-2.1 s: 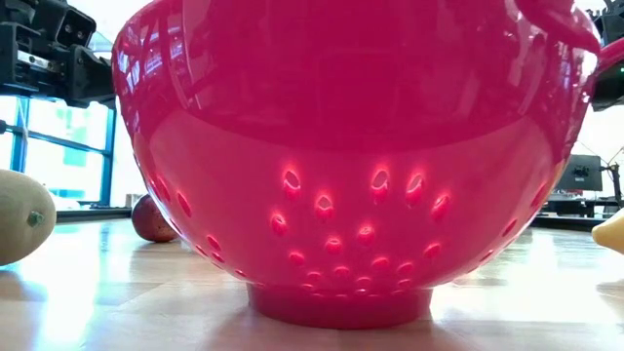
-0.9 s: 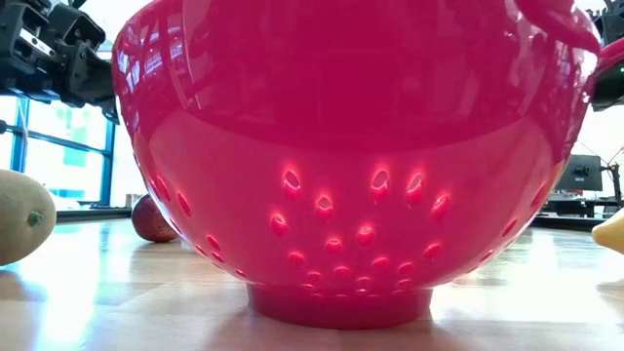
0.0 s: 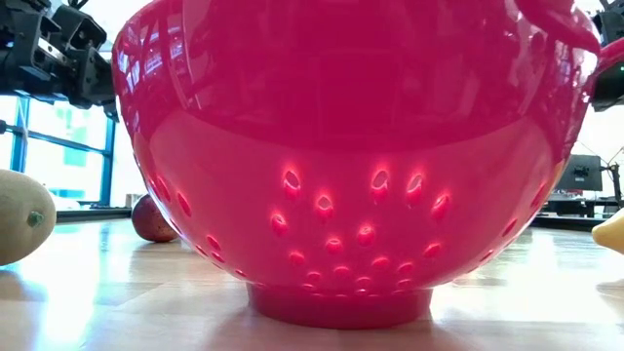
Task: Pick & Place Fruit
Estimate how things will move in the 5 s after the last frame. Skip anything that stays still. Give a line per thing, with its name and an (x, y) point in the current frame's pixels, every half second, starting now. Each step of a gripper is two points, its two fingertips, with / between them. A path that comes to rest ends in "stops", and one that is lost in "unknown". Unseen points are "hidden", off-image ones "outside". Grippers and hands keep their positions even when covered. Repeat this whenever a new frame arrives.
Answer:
robot's right gripper: (487, 90)/(487, 90) (483, 90)/(483, 90) (480, 83)/(480, 83) (465, 85)/(465, 85) (442, 63)/(442, 63) (422, 57)/(422, 57) (401, 39)/(401, 39) (364, 12)/(364, 12) (353, 7)/(353, 7) outside outside

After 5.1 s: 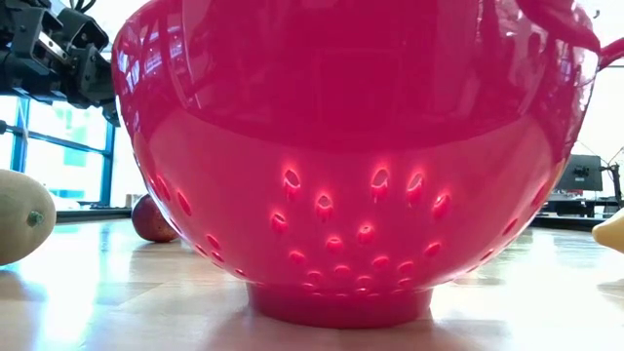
red plastic colander: (355, 146) (355, 146) (355, 146) (355, 146) (355, 146) (355, 146) (359, 142) (366, 134) (360, 109) (348, 35) (330, 7)
robot's right gripper: outside (407, 0)/(418, 20) (407, 18)/(432, 61) (411, 118)/(438, 151) (401, 130)/(428, 161) (397, 178)/(422, 202) (398, 187)/(408, 197) (405, 192)/(406, 193) (383, 140)/(384, 141) outside (356, 57)/(356, 57)

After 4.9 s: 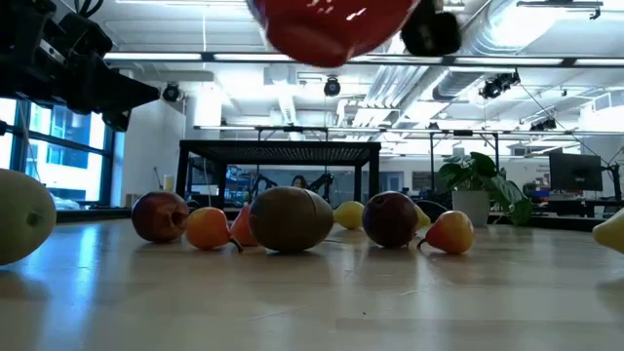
red plastic colander: (331, 0) (327, 30) (329, 39) (320, 70) (324, 82) (331, 95) (337, 108) (324, 99) (313, 83) (333, 105) (329, 121)
robot's right gripper: (361, 49)/(361, 49) (342, 70)/(342, 71) (351, 75)/(352, 75) (338, 91)/(338, 91) (343, 96)/(343, 96) (354, 102)/(354, 102) (359, 121)/(359, 121) (347, 117)/(347, 118) (327, 96)/(327, 96) (351, 126)/(351, 126) (354, 133)/(354, 133)

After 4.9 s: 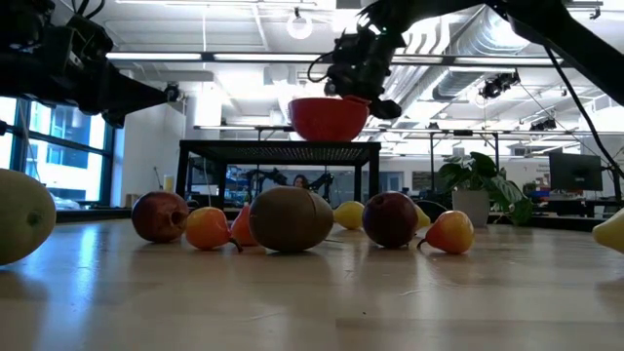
robot's right gripper: (351, 132)/(351, 132) (351, 133)/(353, 134) (342, 121)/(351, 127) (352, 71)/(359, 78) (377, 96)/(380, 97) (392, 90)/(392, 90) (397, 85)/(397, 85) (393, 98)/(393, 98) (411, 108)/(411, 108) (420, 115)/(420, 115) (419, 129)/(419, 129)

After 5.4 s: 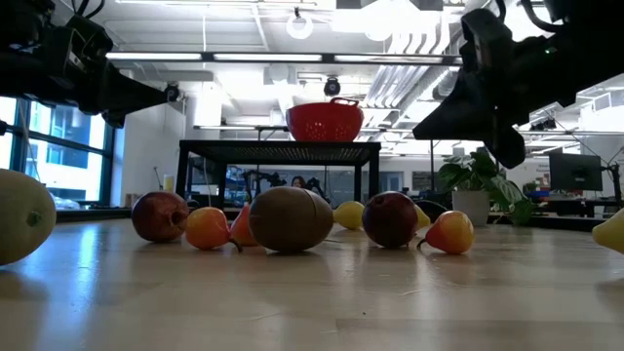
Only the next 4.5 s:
robot's right gripper: (413, 135)/(413, 135) (412, 137)/(412, 137) (412, 136)/(412, 136) (401, 103)/(401, 103) (378, 73)/(378, 73) (386, 90)/(386, 90) (379, 87)/(379, 87) (375, 93)/(387, 106) (377, 102)/(392, 116) (375, 104)/(392, 121)

